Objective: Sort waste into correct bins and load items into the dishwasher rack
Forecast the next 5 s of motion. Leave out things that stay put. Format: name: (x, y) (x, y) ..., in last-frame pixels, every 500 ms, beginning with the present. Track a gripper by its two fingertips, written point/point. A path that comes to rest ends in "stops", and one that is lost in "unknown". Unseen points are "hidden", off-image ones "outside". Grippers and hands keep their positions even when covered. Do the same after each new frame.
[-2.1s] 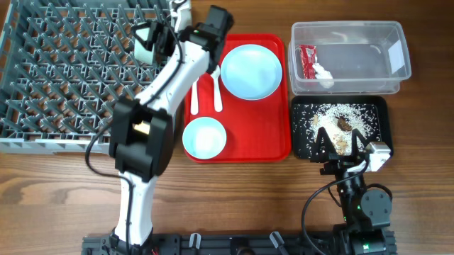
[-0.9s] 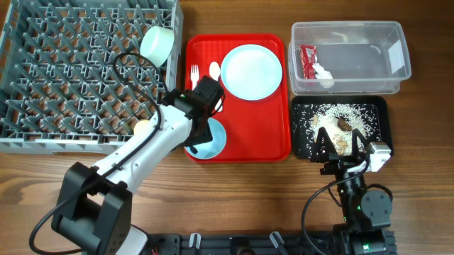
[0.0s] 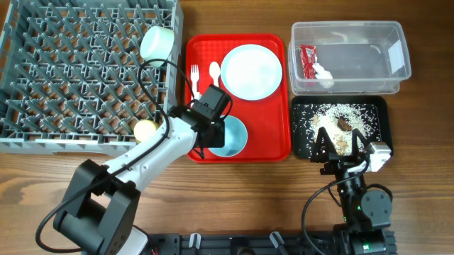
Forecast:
light blue bowl: (226, 136) (222, 141) (145, 103) (116, 81) (126, 85) (148, 95) (150, 98) stops
robot's left gripper: (202, 137)/(217, 138) (200, 142)/(200, 142) (128, 111)/(128, 111) (107, 88)/(107, 88) (117, 88)/(120, 88) (122, 97)/(149, 103) (147, 76)/(187, 68) (216, 54)/(252, 50) (215, 82)/(245, 80) (200, 88)/(220, 84) (208, 88)/(216, 87)

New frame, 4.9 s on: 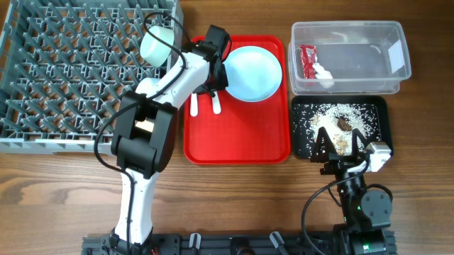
white plastic spoon: (214, 89) (215, 98) (189, 95) (155, 89) (121, 84) stops
white plastic fork: (194, 90) (194, 90) (194, 90) (194, 90) (194, 90) hidden hidden hidden (194, 90) (202, 91) (179, 84)
robot's left gripper: (207, 88)/(217, 87) (216, 91)/(216, 91) (170, 76)/(171, 76) (117, 70)/(117, 70) (98, 79)/(134, 84) (185, 77)/(217, 86) (200, 99)/(229, 100) (179, 92)/(206, 89) (186, 88)/(210, 85) (202, 91)/(203, 91) (173, 75)/(173, 75)

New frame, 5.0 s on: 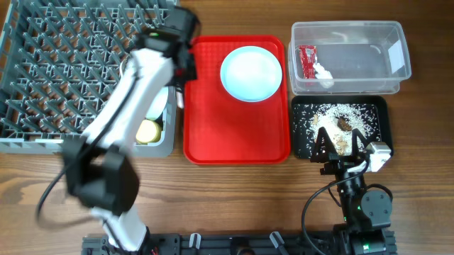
white plastic fork: (179, 84) hidden (113, 84) (123, 92) hidden (123, 92) (123, 92) hidden hidden (123, 92) (123, 92)
light blue plate: (251, 74) (251, 74) (251, 74) (251, 74) (251, 74) (249, 83) (231, 90) (192, 72) (96, 37) (87, 35) (100, 37)
robot's left gripper: (173, 75)/(173, 75) (118, 65)/(119, 65) (109, 78)/(119, 79) (108, 63)/(147, 62) (200, 63)/(232, 66) (219, 90)/(230, 91) (211, 100)/(211, 100) (150, 64)/(150, 64) (76, 50)/(76, 50) (67, 36)/(67, 36) (75, 28)/(75, 28)

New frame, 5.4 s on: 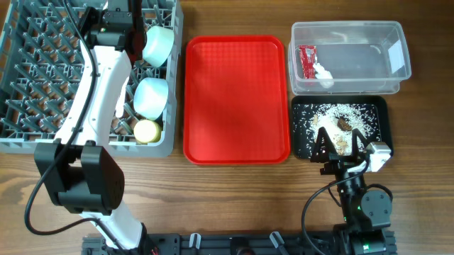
robot's left gripper: (82, 29)/(82, 29) (85, 25)/(98, 35) (68, 14)/(107, 34) (80, 53)/(136, 60) (125, 95)/(176, 110) (80, 80)/(135, 76) (74, 137)/(114, 125) (106, 141)/(136, 129) (112, 141)/(140, 129) stops

